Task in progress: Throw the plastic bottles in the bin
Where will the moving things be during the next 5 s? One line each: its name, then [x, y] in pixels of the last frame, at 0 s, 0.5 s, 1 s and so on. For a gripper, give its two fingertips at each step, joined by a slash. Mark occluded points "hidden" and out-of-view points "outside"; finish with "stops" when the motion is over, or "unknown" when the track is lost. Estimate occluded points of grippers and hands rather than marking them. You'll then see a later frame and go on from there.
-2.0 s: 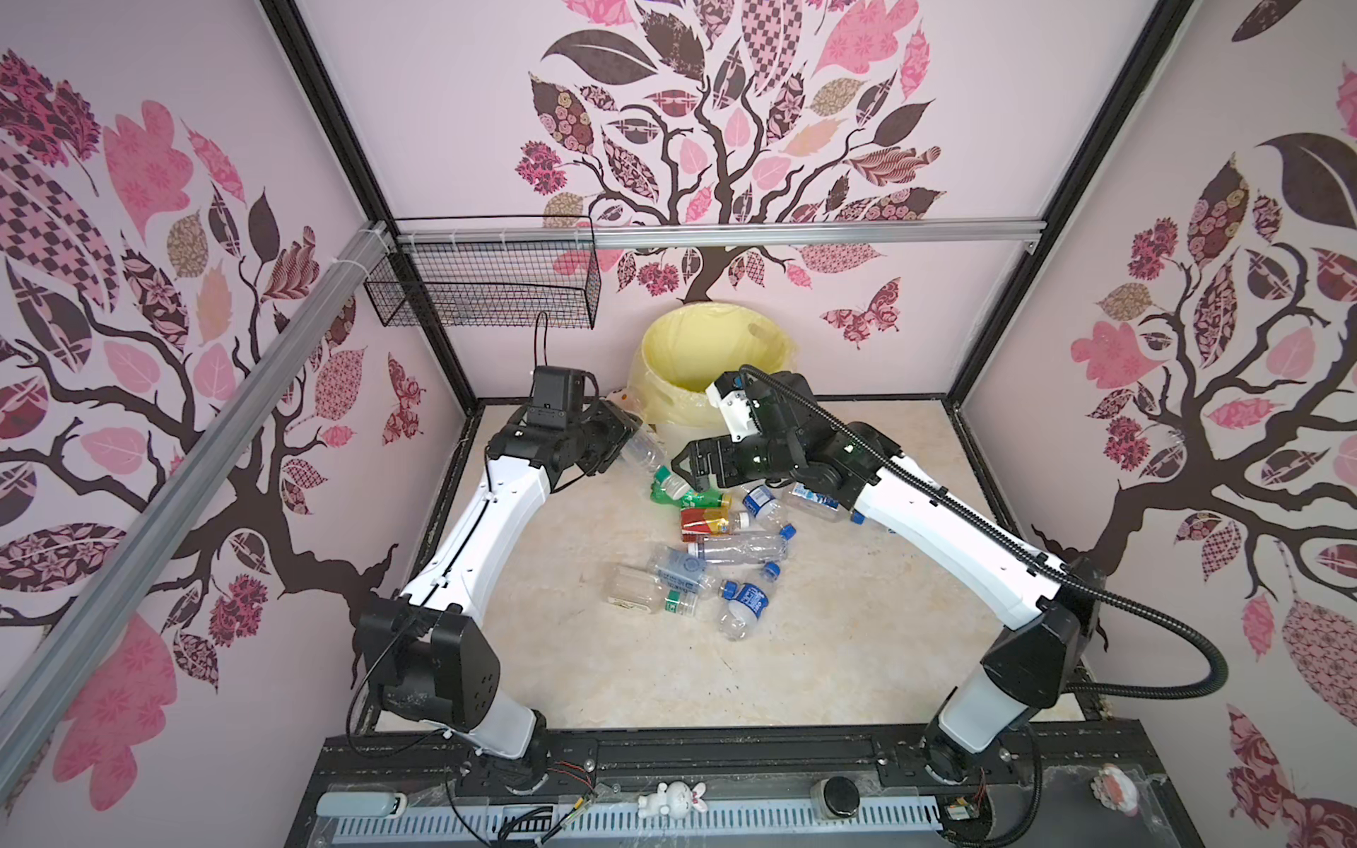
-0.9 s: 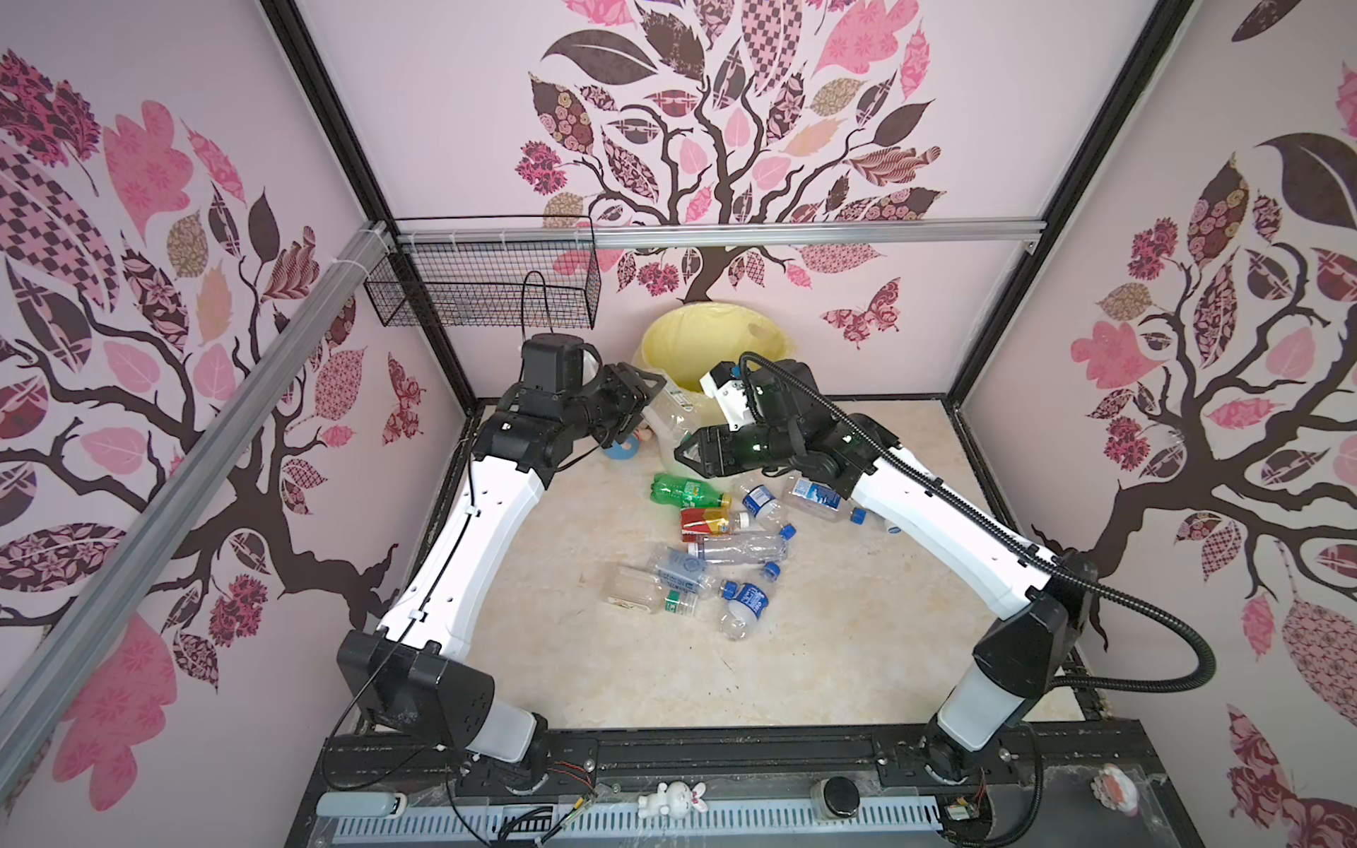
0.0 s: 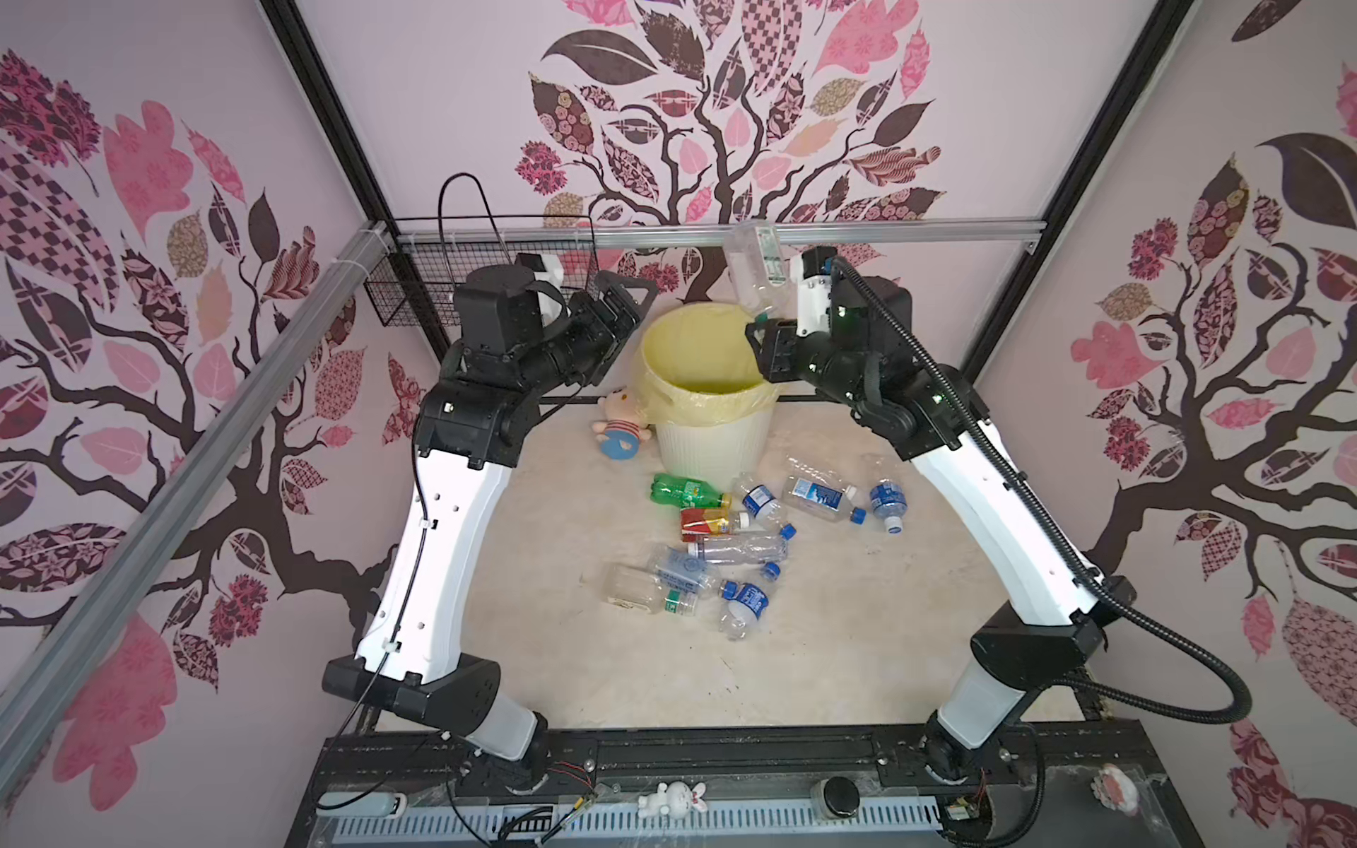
blue-label bottle with white cap: [886, 496] [886, 496] [886, 496] [886, 496] [886, 496] [886, 496] [886, 496] [885, 496] [884, 495] [878, 490] [848, 477]
robot's left gripper: [623, 334]/[654, 287] [622, 351]/[654, 307] [615, 364]/[649, 320] [629, 396]/[665, 356] [722, 427]/[772, 410] [756, 451]/[812, 454] [752, 452]/[806, 466] [759, 450]/[810, 478] [743, 453]/[799, 471] [740, 446]/[800, 448] [723, 437]/[778, 425]
robot's right gripper: [746, 330]/[770, 329] [746, 278]/[778, 278] [717, 305]/[776, 305] [764, 313]/[825, 318] [871, 397]/[929, 416] [890, 458]/[939, 483] [873, 480]/[915, 499] [872, 489]/[899, 500] [872, 490]/[898, 501] [876, 476]/[901, 489] [821, 471]/[845, 481]

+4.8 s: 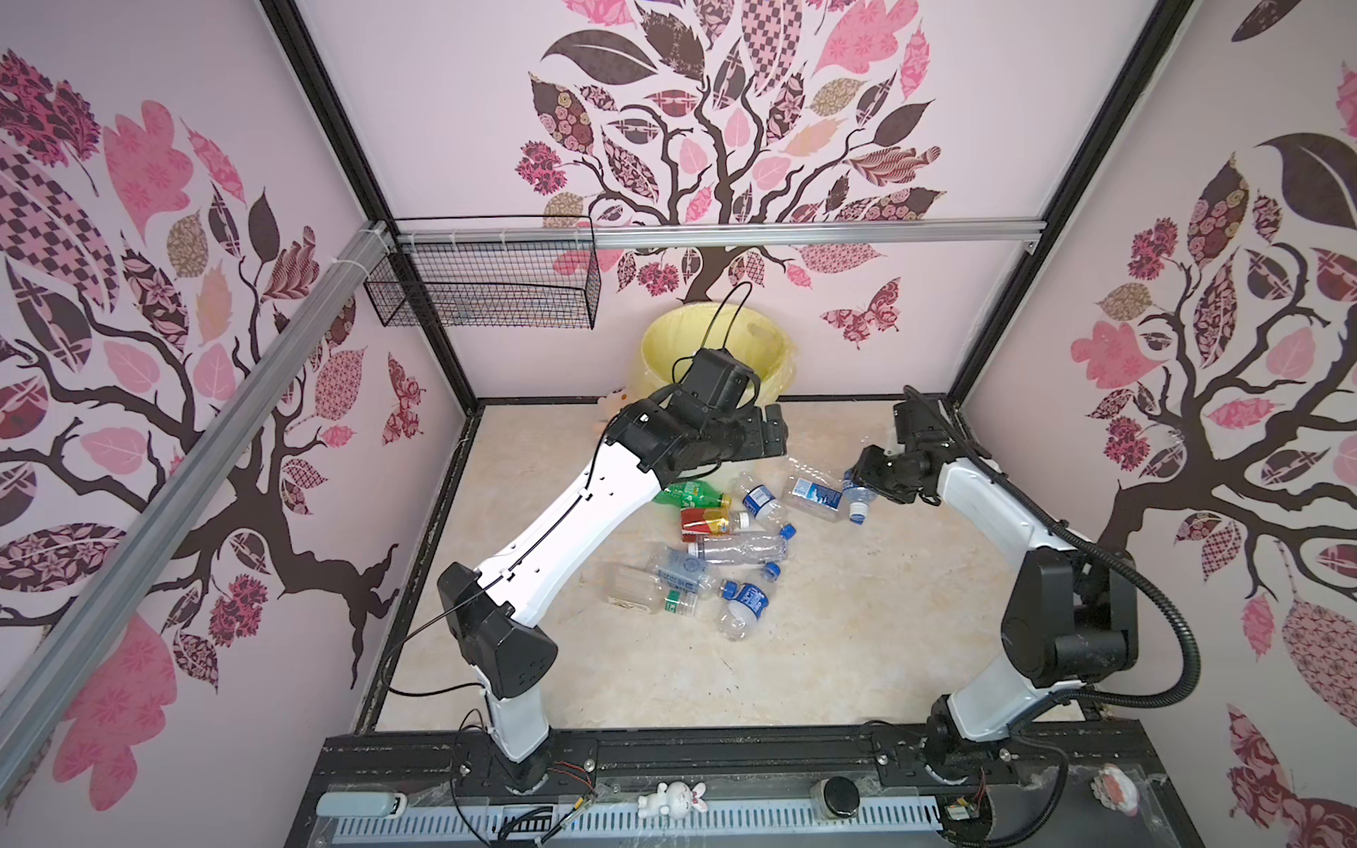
blue-label bottle with white cap: [863, 485] [826, 464] [793, 460] [783, 459] [778, 459] [773, 457] [766, 447] [717, 369] [664, 240] hidden hidden
robot's left gripper: [727, 440]/[784, 431] [729, 430]/[784, 413] [740, 437]/[790, 415] [738, 424]/[782, 398] [750, 419]/[790, 395] [757, 421]/[787, 403] [743, 410]/[772, 392] [685, 337]/[709, 317] [618, 212]/[646, 191] [666, 320]/[710, 292] [665, 317]/[711, 288]
robot's right gripper: [851, 474]/[875, 485] [819, 453]/[841, 463] [793, 452]/[814, 459] [780, 448]/[800, 452] [774, 446]/[793, 450] [771, 451]/[790, 453] [764, 441]/[802, 444] [780, 403]/[824, 406] stops

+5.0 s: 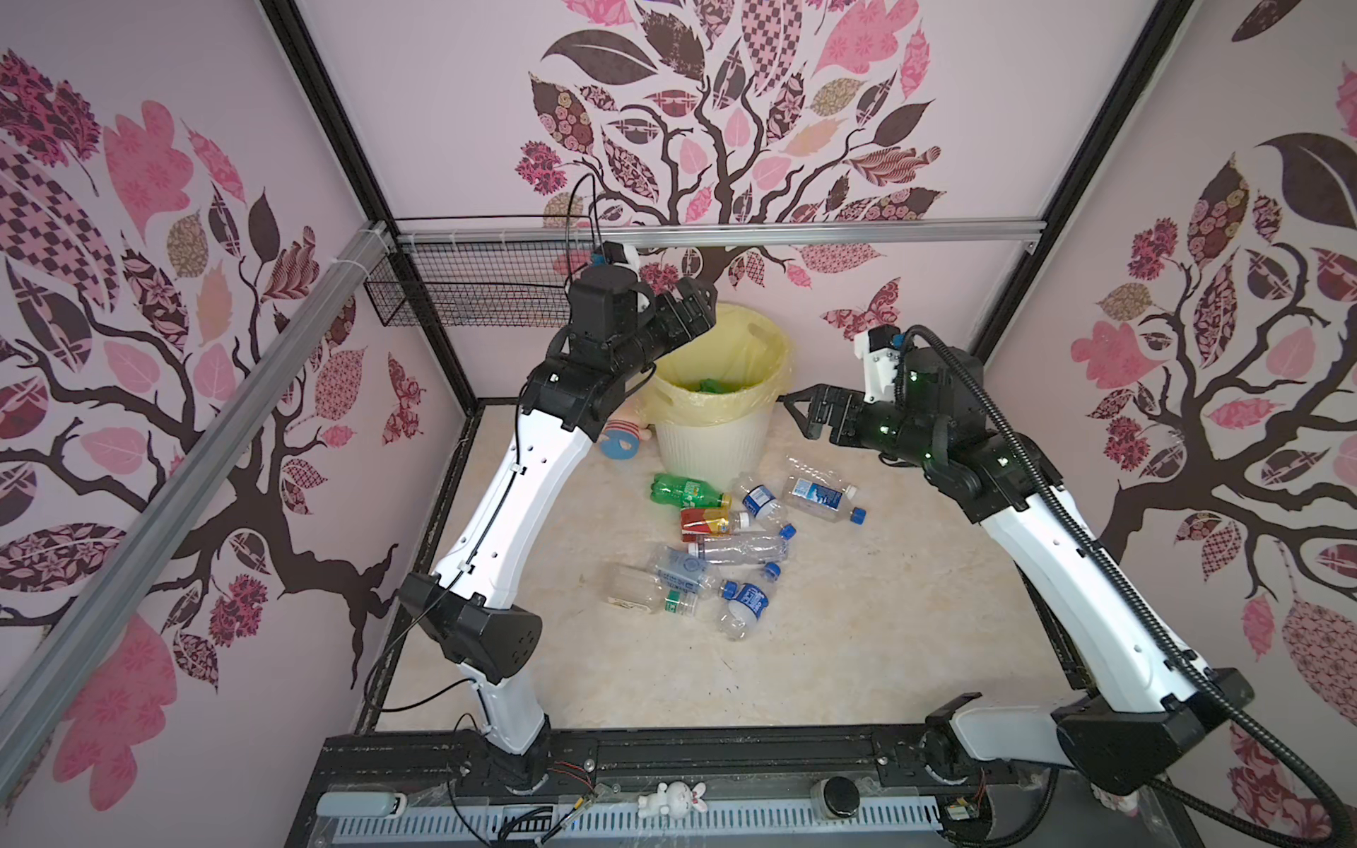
clear bottle with green neck band: [647, 589] [647, 589] [647, 589] [647, 589] [647, 589] [647, 589] [645, 598] [624, 582] [598, 560] [599, 525] [649, 455]
robot's left gripper: [665, 317]/[711, 289] [665, 426]/[714, 407] [621, 552]/[667, 520] [614, 598]/[648, 552] [620, 607]/[650, 561] [618, 605]/[642, 567] [616, 602]/[634, 576] [577, 588]/[593, 562] [549, 556]/[568, 533] [569, 523]/[587, 500] [618, 451]/[633, 427]
robot's right gripper: [784, 401]/[830, 407] [796, 437]/[845, 449] [771, 468]/[820, 475] [717, 511]/[765, 492] [718, 512]/[765, 489] [722, 510]/[770, 485] [723, 511]/[772, 485] [723, 511]/[771, 486] [722, 511]/[771, 487] [715, 494]/[761, 473] [710, 457]/[753, 448]

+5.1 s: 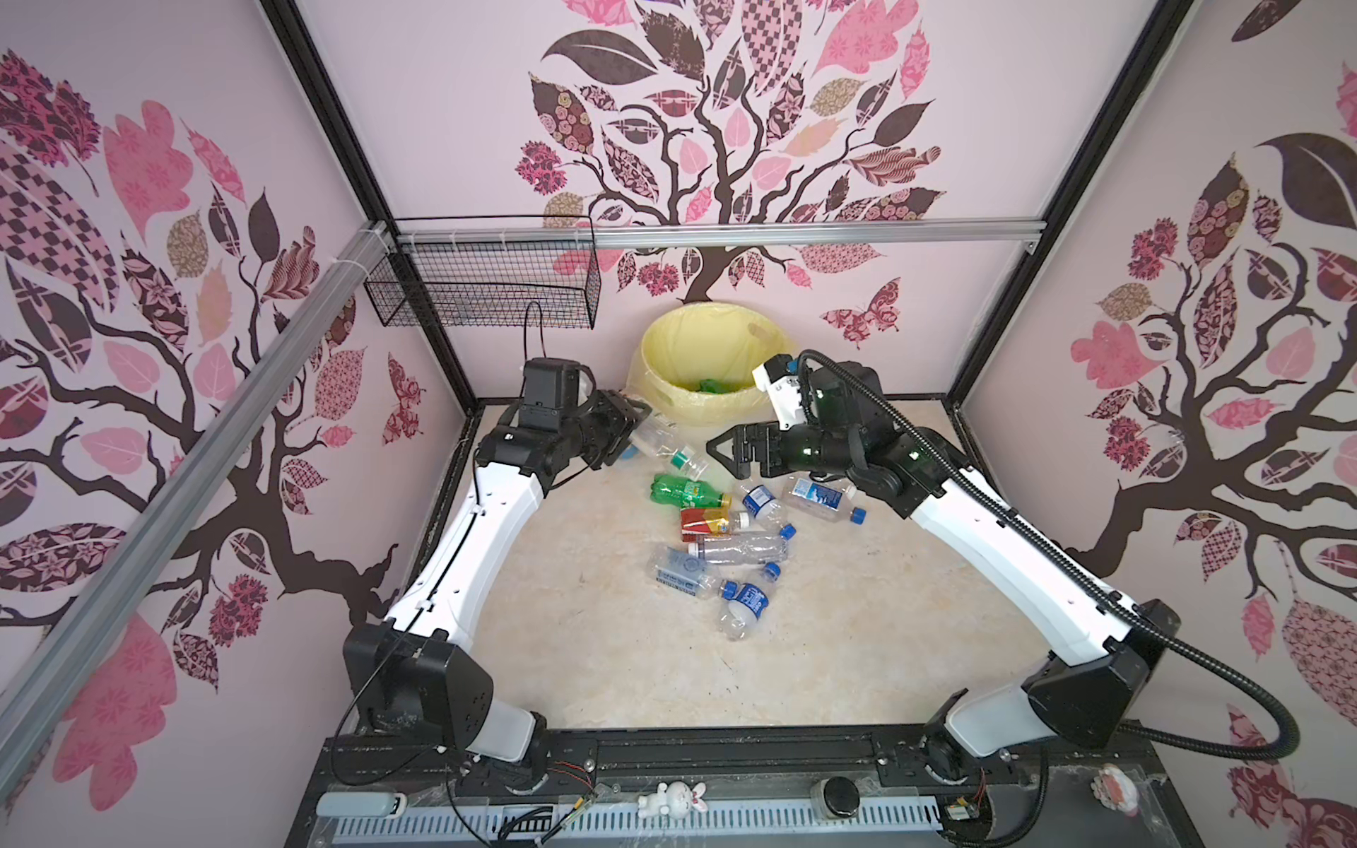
clear bottle with green neck band: [659, 441] [702, 411] [709, 411] [715, 412] [715, 417] [715, 426] [715, 432] [719, 432] [725, 418] [756, 354] [796, 270]
robot's left gripper: [633, 434]/[648, 411] [689, 423]/[704, 400] [706, 424]/[719, 400] [704, 420]/[718, 395] [705, 422]/[719, 396] [705, 431]/[720, 406] [707, 436]/[723, 410] [702, 439]/[724, 397] [686, 416]/[708, 367] [695, 399]/[730, 369] [696, 388]/[747, 381]
robot's right gripper: [707, 449]/[749, 441] [703, 438]/[744, 434] [708, 431]/[745, 429] [710, 426]/[739, 425] [708, 429]/[738, 428] [711, 443]/[736, 439] [713, 449]/[733, 445] [711, 451]/[730, 446] [713, 433]/[734, 430] [742, 353]/[767, 355] [777, 272]/[807, 275]

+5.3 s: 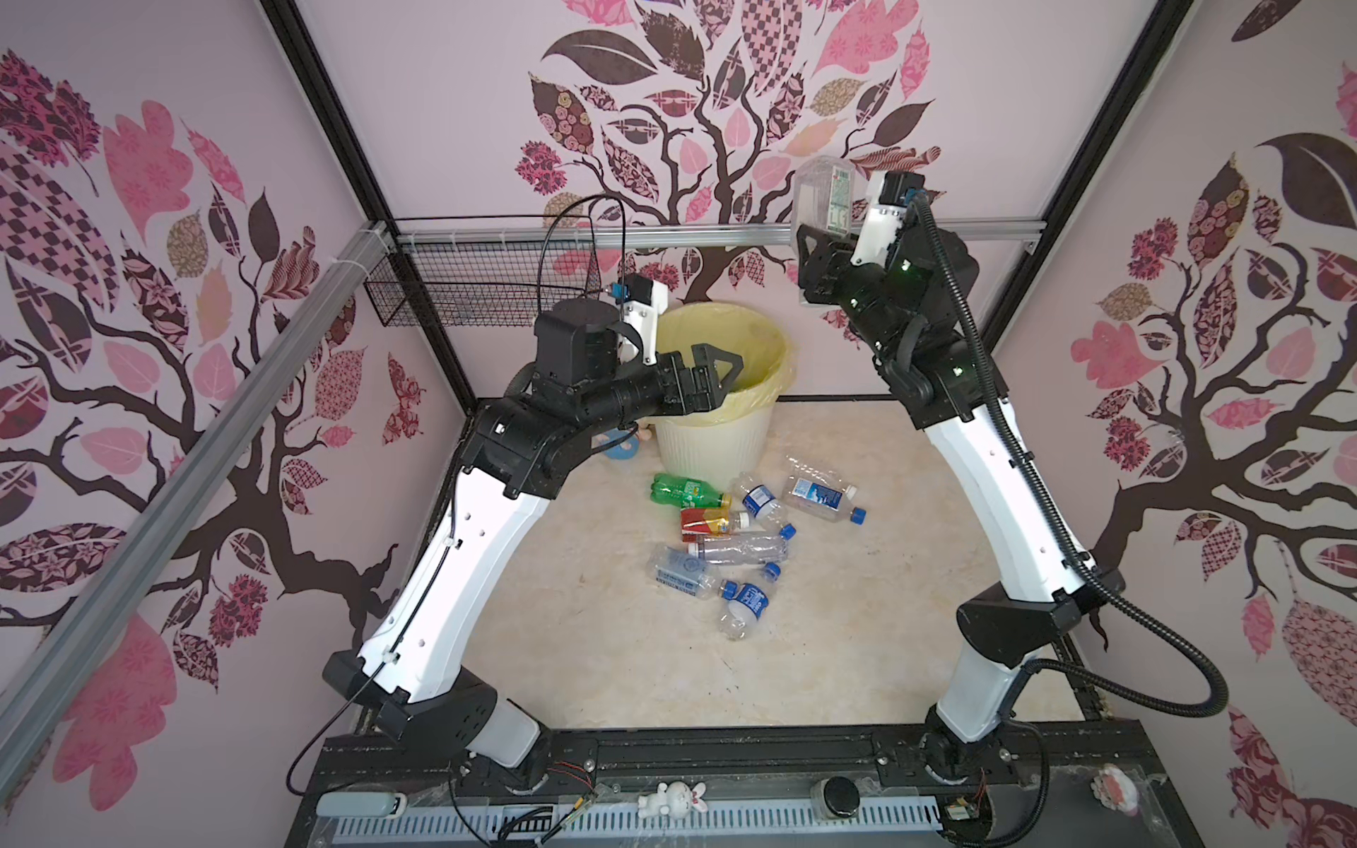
clear bottle with green neck band: [825, 216] [755, 276] hidden hidden hidden hidden hidden hidden hidden hidden hidden
blue-label bottle with blue cap: [746, 604] [746, 604] [746, 604] [746, 604] [746, 604] [746, 604] [746, 604] [746, 604] [753, 608] [760, 603] [766, 580]
robot's left gripper: [686, 369]/[740, 363] [675, 375]/[728, 363] [658, 400]/[710, 384] [655, 421]/[705, 400] [681, 440]/[729, 420] [682, 477]/[727, 455] [676, 497]/[720, 474] stops
robot's right gripper: [801, 229]/[832, 233] [719, 299]/[765, 309] [726, 300]/[775, 310] [742, 305]/[795, 314] [784, 388]/[840, 394] [784, 516]/[837, 525] [760, 576]/[809, 591] [742, 585]/[784, 600] [742, 592]/[778, 604] [753, 587]/[781, 597] [756, 571]/[784, 578]

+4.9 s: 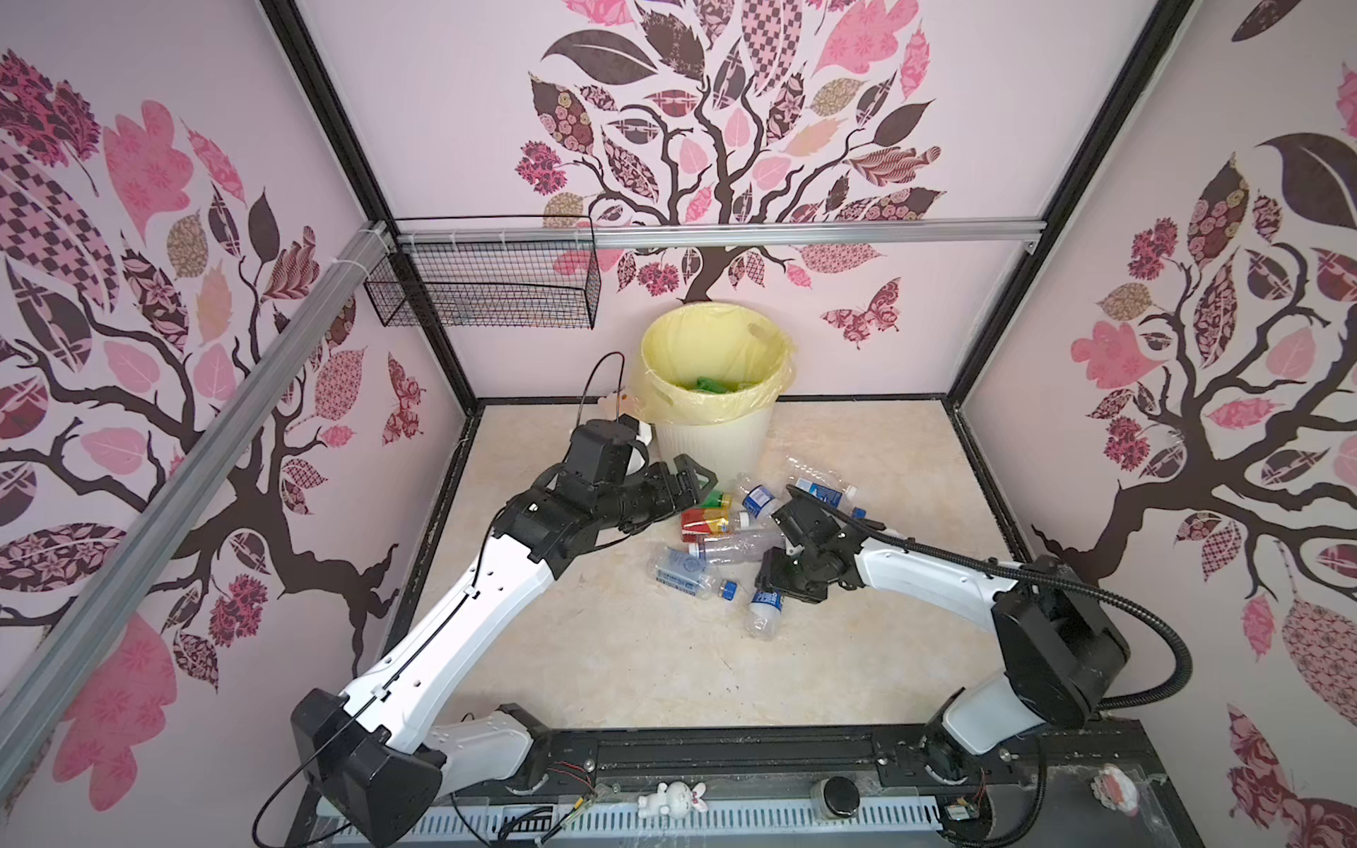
blue-label bottle with blue cap: [765, 598] [768, 508] [771, 419] [760, 396] [755, 386] [746, 384] [718, 349] [662, 263] [674, 216] [687, 310] [695, 379]
robot's left gripper: [672, 503]/[716, 481] [674, 498]/[719, 477] [699, 464]/[744, 449] [728, 443]/[774, 434] [721, 418]/[769, 413] [734, 420]/[765, 418] [702, 410]/[734, 407] [649, 309]/[686, 303] [664, 263]/[701, 256] [682, 331]/[737, 320] [671, 339]/[728, 328]
robot's right gripper: [758, 583]/[786, 590] [758, 493]/[785, 500] [767, 393]/[793, 402] [752, 379]/[774, 389] [747, 370]/[768, 381] [742, 367]/[765, 380] [752, 331]/[794, 355] [760, 315]/[806, 336] [766, 325]/[815, 342] [769, 332]/[818, 348] [767, 361]/[815, 375]

